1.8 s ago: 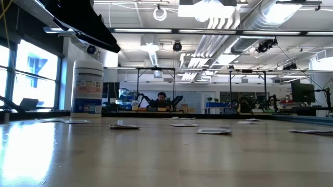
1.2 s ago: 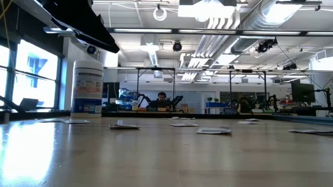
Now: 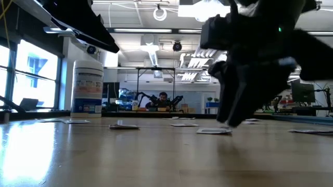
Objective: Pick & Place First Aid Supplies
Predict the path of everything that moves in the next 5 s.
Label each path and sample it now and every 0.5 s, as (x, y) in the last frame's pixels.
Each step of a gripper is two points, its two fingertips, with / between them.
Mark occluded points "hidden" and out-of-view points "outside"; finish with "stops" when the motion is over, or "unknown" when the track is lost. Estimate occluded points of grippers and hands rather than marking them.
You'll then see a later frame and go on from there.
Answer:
small white square packet: (214, 131) (213, 130) (210, 130) (211, 129) (212, 129) (213, 129) (215, 130) (215, 130) (219, 128) (217, 129) (221, 129)
robot's right gripper: (229, 127)/(219, 123) (220, 138)/(217, 135) (209, 125)/(208, 123) (222, 133)/(221, 131) (225, 145)/(225, 144) (219, 106)/(219, 106) (227, 104)/(226, 104) (229, 129)/(224, 128) (230, 134)/(226, 132) (227, 137)/(227, 136) (230, 131)/(230, 131)

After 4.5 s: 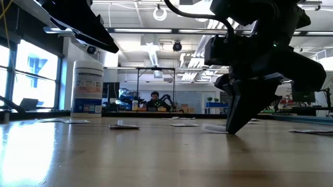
small white square packet: (217, 129) (221, 129) (229, 123) (236, 116) (242, 111) hidden hidden hidden hidden hidden hidden
robot's right gripper: (227, 137)/(227, 136) (230, 131)/(230, 131) (236, 105)/(236, 105) (236, 86)/(236, 86) (255, 86)/(255, 86) outside outside outside (323, 57)/(318, 62) (175, 98)/(177, 98) (169, 117)/(173, 116)

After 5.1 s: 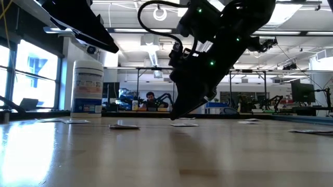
small white square packet: (184, 125) (184, 124) (184, 124) (193, 126) (194, 126) (194, 125) (194, 125) hidden hidden hidden hidden
robot's right gripper: (170, 118)/(174, 117) (171, 129)/(174, 127) (179, 134)/(180, 134) (181, 124)/(182, 124) (189, 120)/(190, 119) (203, 123)/(203, 121) (209, 139)/(208, 137) (210, 134)/(210, 134) (226, 89)/(226, 89) outside outside

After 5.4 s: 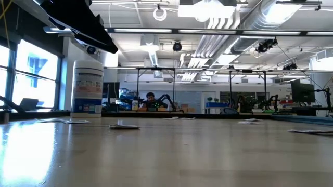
rectangular printed sachet: (313, 132) (313, 132) (313, 132) (312, 132) (311, 132) (311, 132) (311, 129) (303, 125) (288, 122) (258, 112) (240, 100)
robot's left gripper: (117, 50)/(112, 42) (117, 50)/(112, 42) (117, 50)/(112, 42) (117, 50)/(112, 42) (117, 50)/(112, 42) (117, 50)/(112, 42) (117, 50)/(111, 41) (117, 50)/(112, 42) (119, 50)/(114, 41) (125, 40)/(121, 28) (163, 37)/(156, 21)
robot's right gripper: outside outside outside/(323, 90) outside/(325, 121) (329, 131)/(318, 123) outside/(327, 138) (325, 141)/(325, 141) (315, 121)/(315, 121) (306, 116)/(306, 116) (282, 107)/(282, 107) (263, 93)/(263, 93)

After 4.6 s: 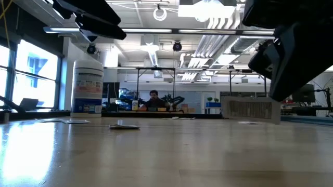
rectangular printed sachet: (251, 110) (237, 97) (224, 78) (210, 60) (206, 61) hidden hidden hidden hidden hidden hidden
robot's left gripper: (126, 37)/(121, 23) (171, 41)/(166, 28) (214, 58)/(217, 48) (213, 63)/(216, 56) (214, 55)/(214, 55) (136, 26)/(136, 26) outside outside outside outside (96, 25)/(96, 16)
robot's right gripper: (274, 101)/(274, 101) (261, 88)/(261, 88) (249, 67)/(249, 67) (235, 50)/(235, 50) (220, 38)/(220, 38) outside outside/(202, 0) outside outside/(269, 5) outside outside

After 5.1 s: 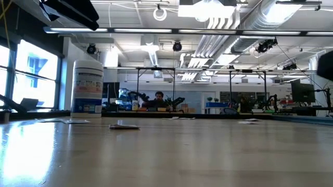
rectangular printed sachet: hidden (250, 137) (247, 136) (246, 137) (246, 137) (244, 137) (241, 137) (236, 137) (231, 121) (225, 102) (220, 83)
robot's left gripper: (98, 26)/(98, 18) (108, 43)/(109, 36) (120, 76)/(124, 74) (120, 82)/(123, 81) (126, 77)/(131, 74) (140, 73)/(146, 69) (144, 83)/(149, 82) (143, 84)/(149, 83) (143, 84)/(149, 83) (152, 77)/(158, 75) (184, 89)/(185, 90)
robot's right gripper: outside (263, 138)/(252, 133) (262, 125)/(252, 121) (265, 152)/(255, 147) (257, 155)/(256, 154) (248, 139)/(248, 139) (225, 123)/(219, 120) (217, 144)/(213, 139) (209, 142)/(209, 142) (196, 126)/(196, 126) (194, 82)/(194, 82)

